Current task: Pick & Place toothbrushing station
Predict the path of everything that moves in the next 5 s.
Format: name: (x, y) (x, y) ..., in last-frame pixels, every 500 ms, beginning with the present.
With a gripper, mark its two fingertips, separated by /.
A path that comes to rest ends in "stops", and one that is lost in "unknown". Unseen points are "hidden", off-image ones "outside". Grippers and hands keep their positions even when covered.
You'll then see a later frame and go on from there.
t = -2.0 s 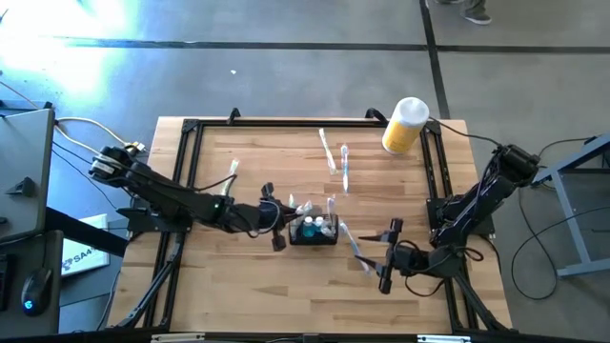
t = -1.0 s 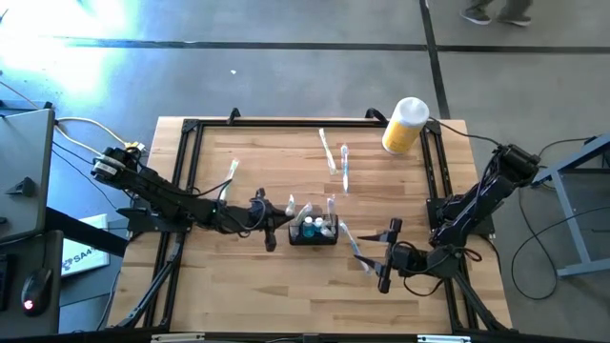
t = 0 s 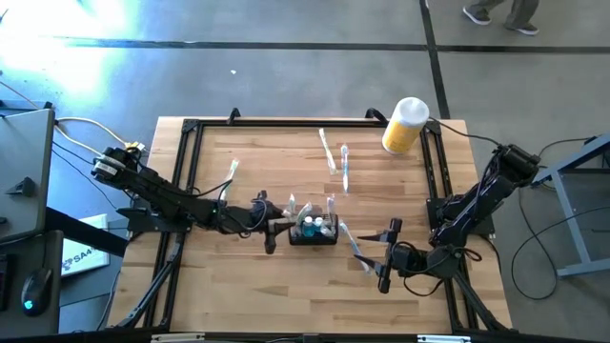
robot's left gripper: (294, 216)/(296, 224) (298, 219)/(300, 234) (299, 218)/(301, 233) (297, 217)/(299, 232) (290, 207)/(293, 223) (254, 174)/(261, 189) (227, 164)/(235, 177) (221, 170)/(231, 178) (222, 177)/(232, 183) (218, 184)/(227, 189) (225, 183)/(226, 183)
robot's right gripper: (354, 255)/(357, 239) (354, 255)/(357, 239) (354, 254)/(358, 238) (355, 249)/(359, 233) (354, 255)/(357, 239) (348, 242)/(353, 227) (340, 233)/(345, 219) (340, 243)/(342, 228) (339, 250)/(341, 235) stops

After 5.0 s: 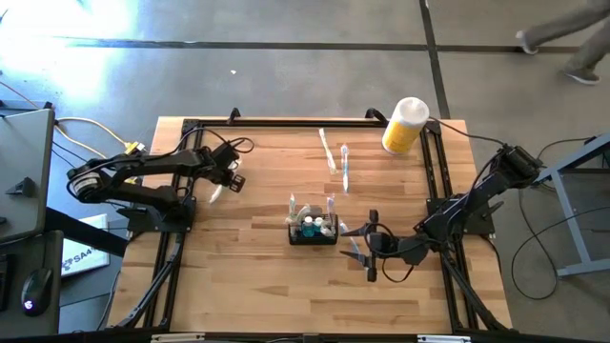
wrapped green toothbrush: (225, 181) (226, 181) (235, 215) (251, 239) (270, 261) (285, 250) (292, 234) (295, 230) (298, 225) stops
robot's left gripper: (225, 183)/(226, 183) (233, 176)/(233, 176) (250, 207)/(250, 207) (255, 239)/(255, 239) (277, 271)/(277, 271) (297, 249)/(297, 249) (293, 233)/(293, 233) (296, 230)/(296, 230) (298, 235)/(298, 235) (301, 225)/(301, 226) (301, 230)/(299, 239)

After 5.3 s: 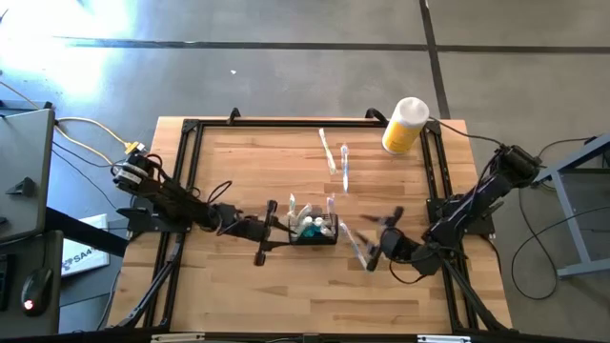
wrapped blue and white toothbrush: (345, 169) (345, 169) (345, 169) (345, 169) (345, 169) (349, 168) (352, 169) (359, 174) (365, 181) (365, 224) (353, 246)
robot's left gripper: (297, 235)/(295, 244) (287, 238)/(286, 248) (278, 242)/(276, 252) (278, 243)/(276, 252) (278, 243)/(275, 252) (277, 243)/(275, 253) (277, 243)/(275, 253) (277, 243)/(275, 252) (277, 244)/(275, 253) (282, 254)/(279, 263) (282, 256)/(279, 265)
robot's right gripper: (350, 231)/(357, 217) (354, 195)/(365, 186) (343, 177)/(352, 170) (349, 161)/(357, 157) (341, 166)/(349, 161) (351, 164)/(360, 159) (358, 165)/(362, 163) (360, 167)/(360, 167) (363, 173)/(363, 173) (371, 219)/(371, 219) (347, 257)/(347, 256)

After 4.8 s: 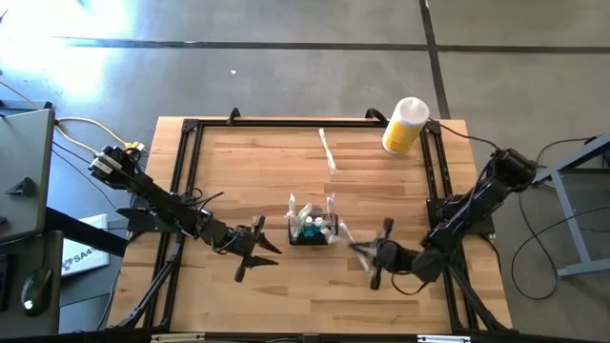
wrapped blue and white toothbrush: (349, 245) (359, 247) (341, 236) (329, 225) (324, 222) (320, 224) stops
robot's left gripper: (282, 255)/(279, 264) (282, 258)/(278, 267) (282, 257)/(278, 267) (281, 258)/(278, 267) (282, 258)/(278, 267) (282, 258)/(278, 267) (284, 250)/(281, 260) (303, 232)/(301, 242) (305, 224)/(304, 234) (304, 222)/(304, 232) (308, 225)/(308, 235)
robot's right gripper: (350, 243)/(350, 242) (358, 248)/(358, 248) (342, 237)/(342, 237) (330, 225)/(330, 224) (325, 221)/(325, 220) (323, 223)/(322, 223) (323, 225)/(323, 225) stops

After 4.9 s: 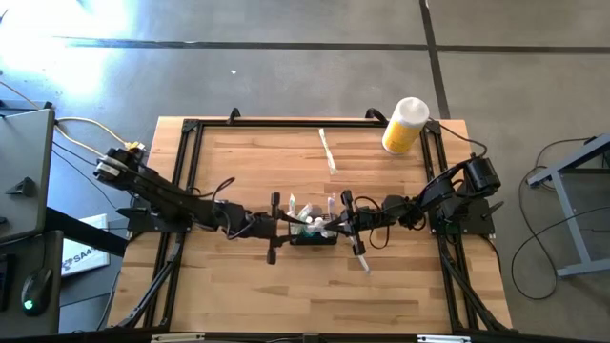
wrapped blue and white toothbrush: (322, 227) (322, 227) (324, 226) (326, 226) (333, 226) (338, 228) (340, 230) (330, 227) (327, 225) (321, 225) (314, 227)
robot's left gripper: (307, 225)/(307, 235) (310, 221)/(309, 231) (310, 225)/(310, 225) (318, 229)/(318, 229) (324, 223)/(324, 223) (327, 222)/(327, 222) (327, 221)/(327, 221) (326, 222)/(326, 222) (326, 227)/(326, 228) (326, 222)/(325, 233) (324, 219)/(323, 232)
robot's right gripper: (324, 228)/(324, 228) (324, 227)/(324, 227) (324, 227)/(323, 227) (324, 229)/(324, 228) (332, 220)/(332, 219) (335, 229)/(335, 228) (333, 233)/(334, 228) (341, 241)/(345, 228) (346, 237)/(350, 227) (349, 237)/(354, 227) (353, 242)/(358, 232)

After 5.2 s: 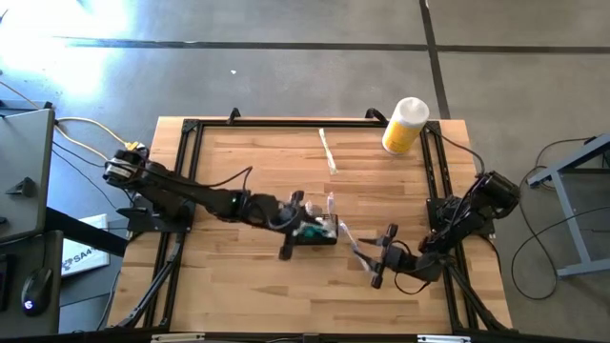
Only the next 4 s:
wrapped light blue toothbrush: (355, 247) (355, 247) (355, 247) (355, 247) (356, 247) (361, 244) (369, 238) (376, 226) (359, 237)
robot's left gripper: (322, 226)/(320, 238) (311, 249)/(310, 264) (301, 254)/(299, 268) (297, 252)/(296, 265) (296, 251)/(294, 265) (294, 258)/(293, 271) (295, 258)/(293, 272) (298, 252)/(295, 266) (299, 239)/(297, 252)
robot's right gripper: (354, 249)/(357, 239) (346, 259)/(348, 250) (346, 251)/(349, 242) (350, 240)/(355, 233) (354, 241)/(357, 236) (366, 243)/(366, 242) (365, 232)/(365, 231) (376, 214)/(376, 214) (344, 236)/(344, 236)

